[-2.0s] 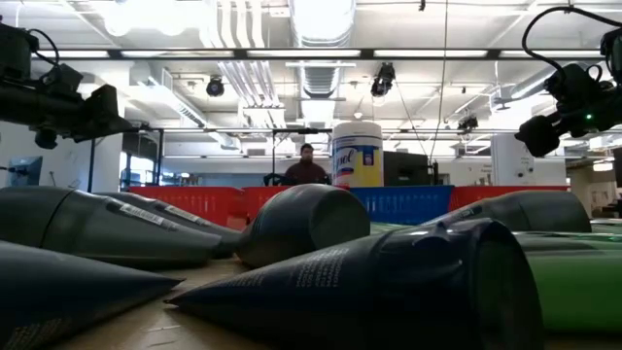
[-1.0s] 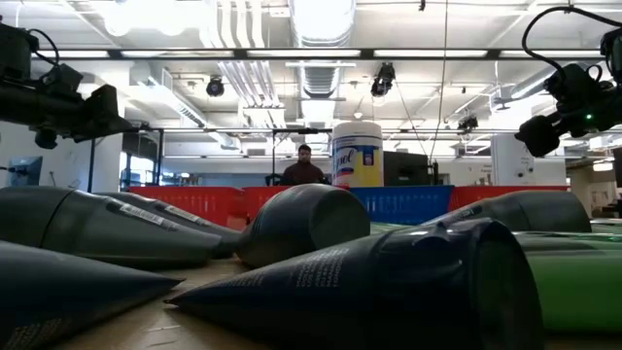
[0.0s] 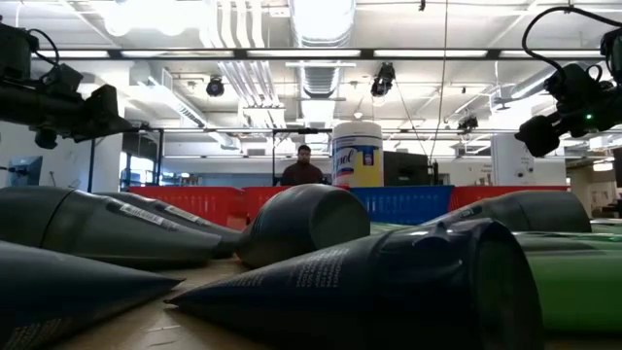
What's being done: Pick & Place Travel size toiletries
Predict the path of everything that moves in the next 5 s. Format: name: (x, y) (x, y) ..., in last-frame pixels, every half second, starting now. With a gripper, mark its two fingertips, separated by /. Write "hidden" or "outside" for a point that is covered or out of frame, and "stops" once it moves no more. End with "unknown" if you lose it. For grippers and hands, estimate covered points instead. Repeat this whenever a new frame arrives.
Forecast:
robot's right gripper: (517, 137)/(544, 122) (517, 137)/(544, 122) (517, 137)/(544, 122) (517, 137)/(544, 122) (517, 137)/(544, 122) (508, 121)/(535, 135) (491, 99)/(496, 136) (492, 89)/(493, 128) (491, 83)/(489, 123) (458, 82)/(468, 123) (481, 108)/(523, 143)

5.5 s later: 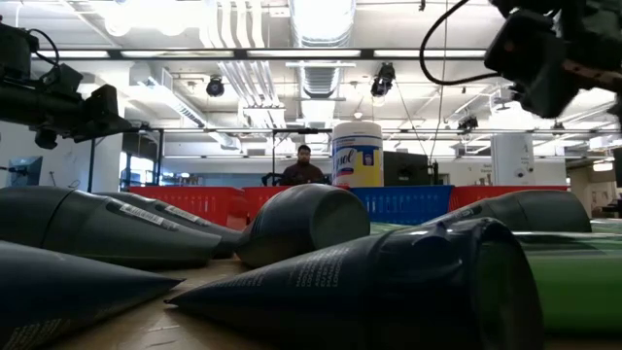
green toiletry tube: (581, 234) (581, 234) (581, 234) (566, 194) (541, 126) (511, 155) hidden hidden hidden hidden hidden
robot's right gripper: (551, 118)/outside (604, 200)/outside (588, 257)/outside outside (535, 119)/(566, 121) (487, 167)/(507, 171) (473, 203)/(503, 207) (458, 104)/(463, 135) (561, 94)/(520, 139) outside/(531, 137) outside/(548, 220)

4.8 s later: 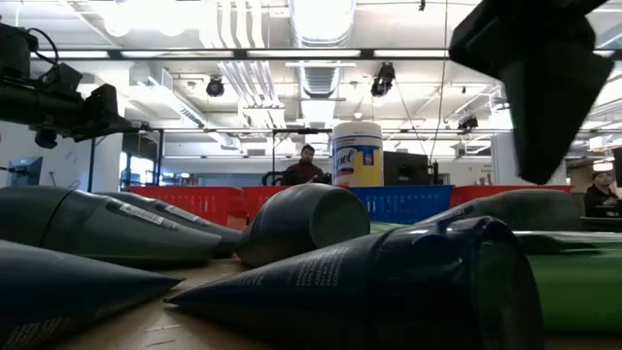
green toiletry tube: (571, 282) (571, 282) (570, 281) (562, 201) (530, 102) (490, 159) hidden hidden hidden hidden hidden
robot's left gripper: (120, 134)/(129, 130) (120, 134)/(129, 130) (120, 134)/(129, 130) (120, 134)/(129, 130) (120, 134)/(129, 130) (120, 135)/(130, 131) (120, 135)/(130, 131) (118, 135)/(128, 130) (134, 120)/(136, 105) (156, 104)/(162, 91) (162, 99)/(160, 90)
robot's right gripper: outside/(537, 175) outside/(555, 263) outside/(533, 285) outside/(585, 227) (507, 116)/(536, 120) (459, 176)/(485, 181) (465, 193)/(497, 197) (422, 159)/(472, 171) (418, 143)/(472, 156) (421, 143)/(476, 157) (417, 133)/(473, 150)

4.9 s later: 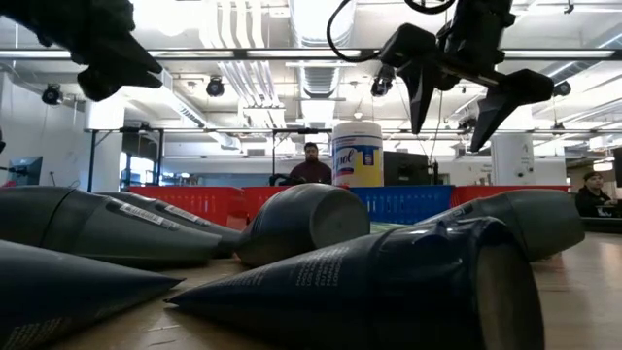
gray toiletry tube: (157, 224) (157, 224) (157, 224) (157, 224) (158, 224) (159, 224) (163, 224) (170, 224) (176, 224) hidden hidden
robot's left gripper: (163, 102)/(164, 90) (166, 10)/(172, 8) outside (206, 62)/(200, 53) (147, 133)/(112, 119) (147, 195)/(101, 192) (140, 236)/(91, 243) (165, 226)/(131, 228) (173, 256)/(137, 269) (161, 226)/(144, 230) (191, 122)/(216, 103)
robot's right gripper: (417, 134)/(472, 151) (425, 125)/(482, 146) (431, 121)/(486, 144) (431, 122)/(483, 144) (433, 122)/(483, 145) (433, 123)/(479, 145) (433, 124)/(480, 145) (431, 124)/(479, 145) (429, 124)/(476, 145) (425, 113)/(473, 136) (422, 104)/(471, 127)

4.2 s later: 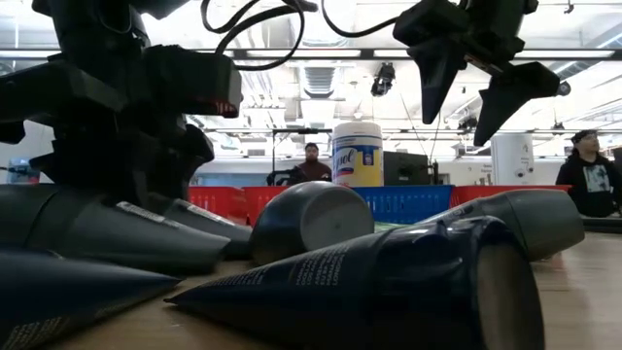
gray toiletry tube: (93, 230) (93, 230) (93, 230) (93, 230) (93, 230) (93, 230) (98, 224) (120, 190) (143, 156) (179, 156) (205, 163)
robot's left gripper: (175, 251)/(144, 262) (183, 147)/(190, 135) (189, 169)/(216, 150) (183, 191)/(222, 169) (146, 143)/(105, 94) (117, 172)/(49, 148) (129, 182)/(59, 145) (108, 234)/(54, 236) (78, 241)/(43, 248) (204, 124)/(235, 113) (177, 186)/(207, 184)
robot's right gripper: (428, 124)/(476, 145) (425, 103)/(473, 127) (421, 104)/(469, 127) (420, 104)/(468, 126) (422, 105)/(469, 127) (430, 112)/(479, 134) (466, 138)/(501, 152) (492, 146)/(514, 157) (496, 148)/(512, 155) (472, 92)/(496, 111) (479, 98)/(505, 117)

